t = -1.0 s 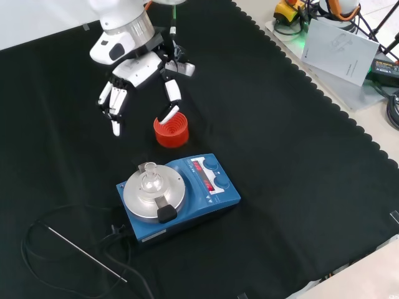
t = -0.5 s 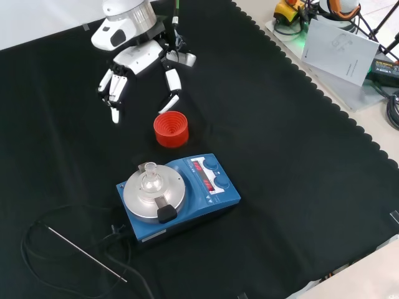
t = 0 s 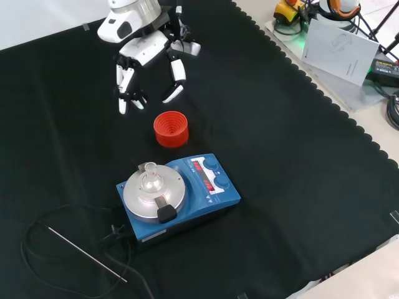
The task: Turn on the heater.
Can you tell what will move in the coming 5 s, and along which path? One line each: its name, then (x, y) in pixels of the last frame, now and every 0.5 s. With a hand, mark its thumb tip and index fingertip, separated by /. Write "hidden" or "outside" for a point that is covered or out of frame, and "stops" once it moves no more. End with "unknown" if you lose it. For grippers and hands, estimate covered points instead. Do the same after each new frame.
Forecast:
white and black robot hand: (163, 102)/(123, 113) (182, 92)/(143, 104) (202, 90)/(164, 104) (218, 95)/(181, 111) (223, 102)/(187, 120) (220, 102)/(194, 123) (213, 101)/(195, 128) (213, 106)/(198, 136) (218, 114)/(204, 146) (222, 120)/(209, 154) (225, 124)/(213, 159)

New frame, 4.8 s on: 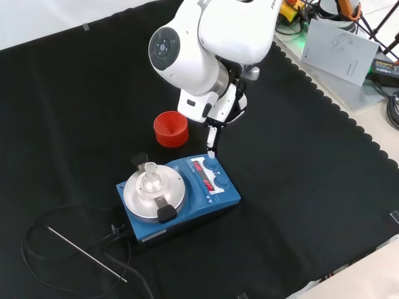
white and black robot hand: (224, 123)/(212, 158) (225, 126)/(214, 162) (227, 131)/(216, 167) (230, 135)/(218, 173) (230, 138)/(219, 175) (230, 139)/(220, 177) (230, 140)/(221, 178) (230, 141)/(221, 178) (232, 141)/(223, 179) (233, 142)/(225, 180) (233, 143)/(226, 180)

